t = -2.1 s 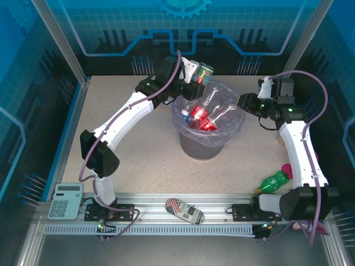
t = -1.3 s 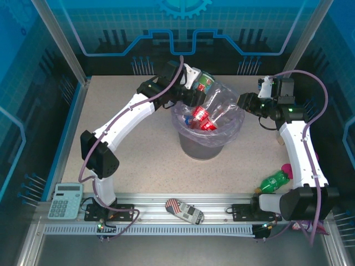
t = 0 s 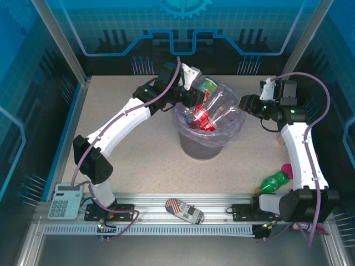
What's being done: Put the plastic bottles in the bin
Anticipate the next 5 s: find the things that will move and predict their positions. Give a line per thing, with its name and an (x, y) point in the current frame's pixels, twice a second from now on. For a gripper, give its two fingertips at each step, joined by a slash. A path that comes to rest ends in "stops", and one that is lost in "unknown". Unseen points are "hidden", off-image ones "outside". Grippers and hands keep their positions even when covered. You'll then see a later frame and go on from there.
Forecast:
white-labelled bottle with red cap: hidden hidden hidden hidden (165, 101) (165, 101) (164, 104) (160, 115) (155, 128) (152, 134) (149, 141)
robot's left gripper: (196, 93)/(203, 97) (192, 89)/(203, 95) (192, 91)/(201, 96) (179, 78)/(195, 85) (143, 68)/(160, 69) (160, 90)/(172, 91) (162, 95)/(173, 98) (160, 110)/(170, 112) (145, 110)/(161, 109) (134, 137)/(147, 123) (140, 146)/(148, 134)
robot's right gripper: (240, 103)/(245, 106) (243, 95)/(250, 99) (243, 96)/(249, 100) (243, 96)/(250, 100) (242, 96)/(250, 100) (242, 103)/(249, 106) (243, 103)/(250, 107) (243, 103)/(250, 107) (243, 103)/(250, 107) (243, 104)/(250, 108) (246, 106)/(254, 110)

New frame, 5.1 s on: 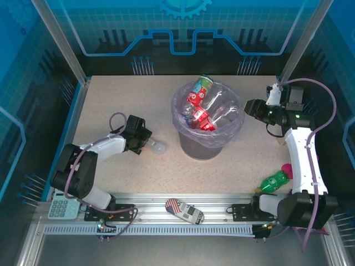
red and green drink can: (200, 91) (200, 91) (200, 91) (200, 91) (200, 91) (198, 90) (194, 89) (191, 89) (191, 89) (191, 88) (188, 87)
white-labelled bottle with red cap: (149, 142) (152, 118) (155, 93) (172, 83) (204, 95) (209, 104) (208, 110) (207, 112) (208, 114) (206, 113) (201, 111)
robot's left gripper: (141, 147)/(148, 135) (141, 145)/(146, 136) (135, 102)/(141, 96) (179, 71)/(185, 73) (206, 93)/(211, 96) (212, 101)/(216, 105) (208, 110)/(213, 117) (209, 105)/(216, 115) (208, 108)/(213, 113) (204, 104)/(210, 111) (174, 80)/(185, 84)
robot's right gripper: (246, 107)/(253, 111) (245, 108)/(252, 111) (251, 105)/(258, 110) (245, 104)/(250, 109) (243, 107)/(246, 111) (242, 107)/(245, 111) (241, 107)/(243, 111) (241, 105)/(244, 109) (240, 106)/(243, 110) (239, 105)/(242, 109) (236, 104)/(238, 107)

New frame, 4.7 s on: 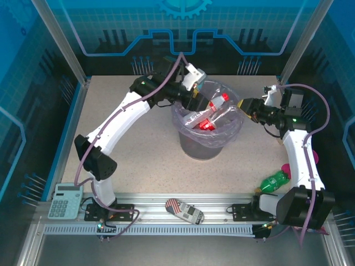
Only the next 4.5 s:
red and green drink can: (191, 88) (186, 87) (171, 88) (164, 89) stops
white-labelled bottle with red cap: (205, 111) (199, 111) (187, 110) (180, 111) stops
grey bin with plastic liner: (206, 119) (201, 119) (190, 118) (183, 117) stops
clear bottle with red label: (216, 118) (211, 117) (200, 117) (194, 116) stops
clear bottle with red label: (204, 106) (199, 105) (185, 105) (179, 104) stops
robot's left gripper: (200, 97)/(208, 104) (160, 82)/(172, 84) (121, 108)/(135, 104) (112, 115)/(131, 110) (103, 129)/(122, 123) (107, 127)/(126, 123) (109, 123)/(128, 120) (114, 123)/(133, 122) stops
robot's right gripper: (238, 105)/(241, 109) (231, 103)/(234, 106) (214, 99)/(217, 102) (215, 95)/(224, 103) (238, 115)/(255, 120) (241, 128)/(259, 131) (240, 123)/(259, 124) (236, 123)/(256, 122) (232, 124)/(251, 123) (232, 124)/(251, 122)

